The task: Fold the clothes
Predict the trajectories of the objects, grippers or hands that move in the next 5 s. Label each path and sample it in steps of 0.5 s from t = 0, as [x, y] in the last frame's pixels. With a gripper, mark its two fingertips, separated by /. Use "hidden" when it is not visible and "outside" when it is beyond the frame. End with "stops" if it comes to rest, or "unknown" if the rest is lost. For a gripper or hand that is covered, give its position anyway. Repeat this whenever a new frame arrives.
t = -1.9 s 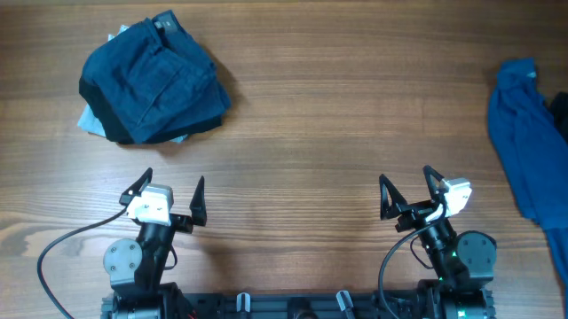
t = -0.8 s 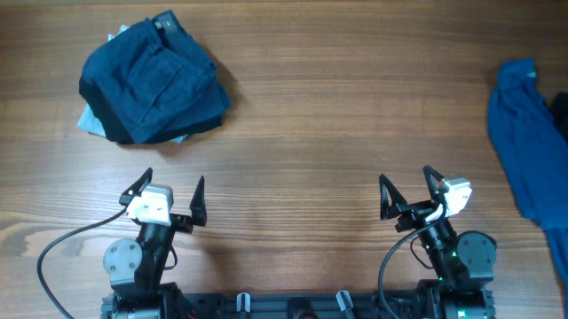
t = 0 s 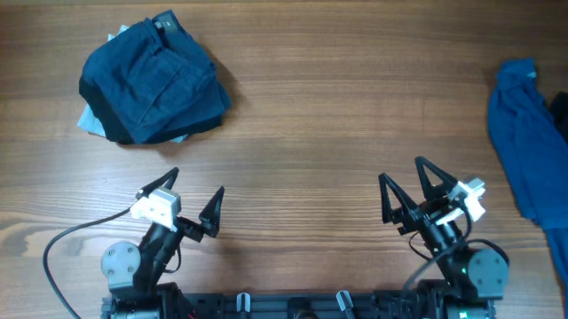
blue t-shirt: [538, 164] [538, 164] [538, 164] [538, 164] [538, 164] [538, 164] [530, 162] [445, 175] [424, 179] [424, 179] [411, 173]
robot's left gripper: [177, 169]/[220, 186] [158, 131]/[199, 126] [168, 112]/[202, 103] [201, 115]/[232, 113] [203, 115]/[233, 113] [203, 116]/[233, 114] [202, 118]/[234, 116] [202, 122]/[235, 119] [219, 112]/[234, 112] [302, 97]/[302, 97] [292, 112]/[292, 112]
robot's right gripper: [382, 176]/[415, 158] [369, 120]/[404, 127] [481, 62]/[515, 82] [519, 115]/[540, 137] [522, 126]/[527, 131] [525, 87]/[525, 88] [496, 114]/[496, 114] [303, 109]/[303, 109] [391, 102]/[391, 102] [396, 124]/[396, 124] [411, 122]/[414, 124]

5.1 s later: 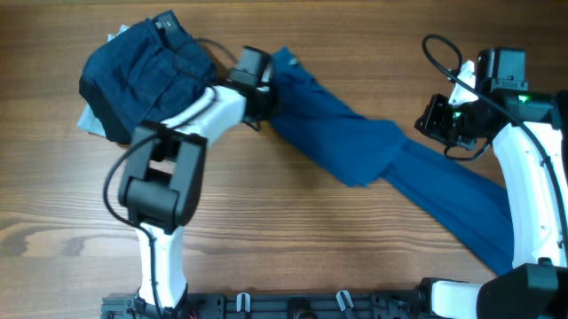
blue t-shirt: [408, 172] [380, 163] [386, 130] [390, 110] [390, 110] [390, 110] [385, 108] [383, 108] stops
robot's left gripper: [272, 110]/[272, 110] [237, 105]/[237, 105] [247, 101]/[254, 98] [241, 81]/[262, 80] [237, 83]/[261, 84] [250, 97]/[272, 98] [290, 102]/[314, 111] [311, 93]/[336, 105] [307, 79]/[326, 100] [310, 80]/[310, 80] [286, 86]/[286, 86]
robot's right gripper: [416, 126]/[422, 128] [407, 180]/[410, 183] [432, 102]/[438, 106] [369, 106]/[390, 115] [335, 138]/[358, 146] [354, 137]/[354, 137] [356, 91]/[356, 91] [345, 90]/[345, 90] [338, 89]/[338, 89] [345, 98]/[345, 98] [344, 104]/[367, 102]

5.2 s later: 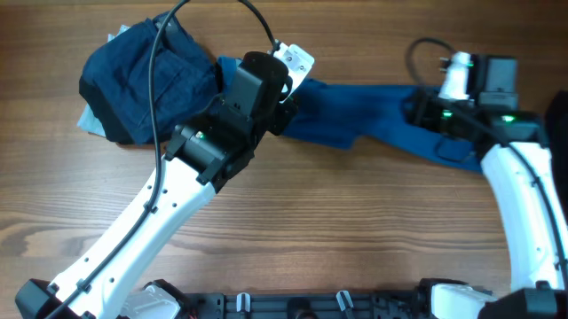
blue t-shirt: [382, 113] [382, 113] [382, 115] [384, 130] [381, 144] [366, 147] [357, 168] [377, 163] [379, 147] stops
robot's left gripper: [277, 79]/[277, 79] [275, 78]/[275, 78] [275, 77]/[275, 77] [257, 57]/[257, 57] [188, 27]/[188, 27] outside [157, 47]/[157, 47] outside outside [196, 19]/[239, 25] [227, 135]/[246, 136]
robot's right gripper: [408, 106]/[434, 115] [460, 161]/[480, 184] [477, 165]/[482, 174] [558, 116]/[558, 117] outside outside outside outside [507, 13]/[535, 44] [534, 63]/[554, 83] [487, 124]/[491, 128]

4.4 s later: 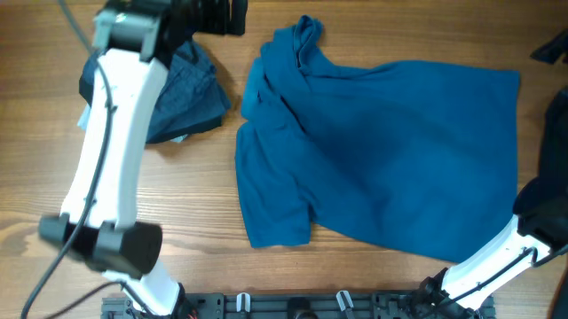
blue t-shirt: [378, 149] [378, 149] [378, 149] [359, 154] [365, 156] [371, 157] [371, 157] [365, 156] stops
robot's left gripper: [195, 1]/[244, 8] [223, 125]/[243, 126] [237, 162]/[238, 162] [195, 190]/[195, 190] [190, 173]/[220, 161] [263, 106]/[264, 106] [248, 103]/[248, 103] [230, 101]/[251, 98] [260, 70]/[288, 69] [246, 69]/[278, 68] [200, 132]/[236, 128]
robot's right gripper: [534, 55]/[563, 86] [492, 120]/[496, 124] [481, 120]/[490, 129] [469, 118]/[469, 118] [527, 157]/[527, 157] [521, 92]/[522, 94] [456, 87]/[459, 89] [441, 105]/[441, 106] [439, 75]/[440, 75] [511, 31]/[518, 41] [503, 87]/[536, 124]

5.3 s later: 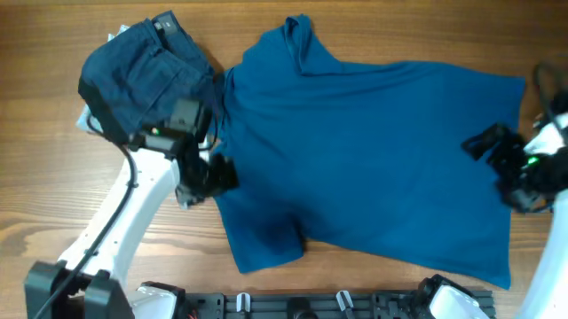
robot's left gripper: [205, 196]/[236, 184] [228, 259]/[241, 250] [249, 254]/[249, 254] [240, 228]/[240, 228] [240, 223]/[240, 223] [240, 221]/[240, 221] [236, 227]/[256, 210] [236, 173]/[261, 164] [211, 155]/[243, 149] stops
robot's right gripper: [463, 144]/[493, 181] [442, 184]/[463, 223] [466, 188]/[482, 231] [482, 205]/[490, 250] [476, 228]/[480, 258] [463, 221]/[468, 259] [507, 171]/[508, 173] [442, 114]/[442, 114] [449, 91]/[449, 91] [446, 91]/[446, 91] [441, 63]/[441, 63]

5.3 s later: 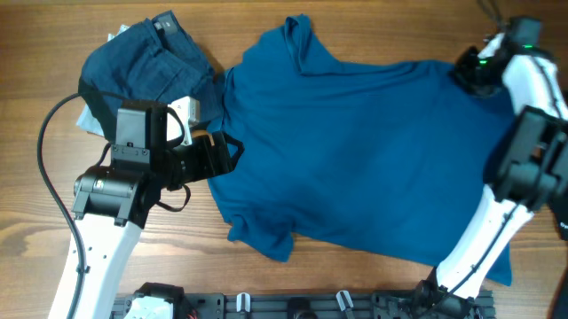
blue t-shirt: [364, 153] [364, 153] [364, 148] [370, 144] [375, 141] stops
robot's left gripper: [208, 155]/[241, 147] [208, 154]/[241, 145] [208, 150]/[242, 141] [207, 145]/[243, 137] [207, 170]/[239, 160] [240, 238]/[268, 227] [269, 241]/[269, 240] [260, 215]/[260, 215] [266, 201]/[267, 201] [267, 202]/[267, 202] [261, 203]/[261, 203]
robot's right gripper: [451, 73]/[454, 77] [491, 99]/[514, 124] [504, 105]/[504, 106] [499, 70]/[519, 97] [566, 39]/outside [506, 109]/[529, 152] [467, 148]/[488, 187] [486, 173]/[504, 214] [505, 225]/[513, 260] [508, 244]/[508, 244] [526, 201]/[526, 202]

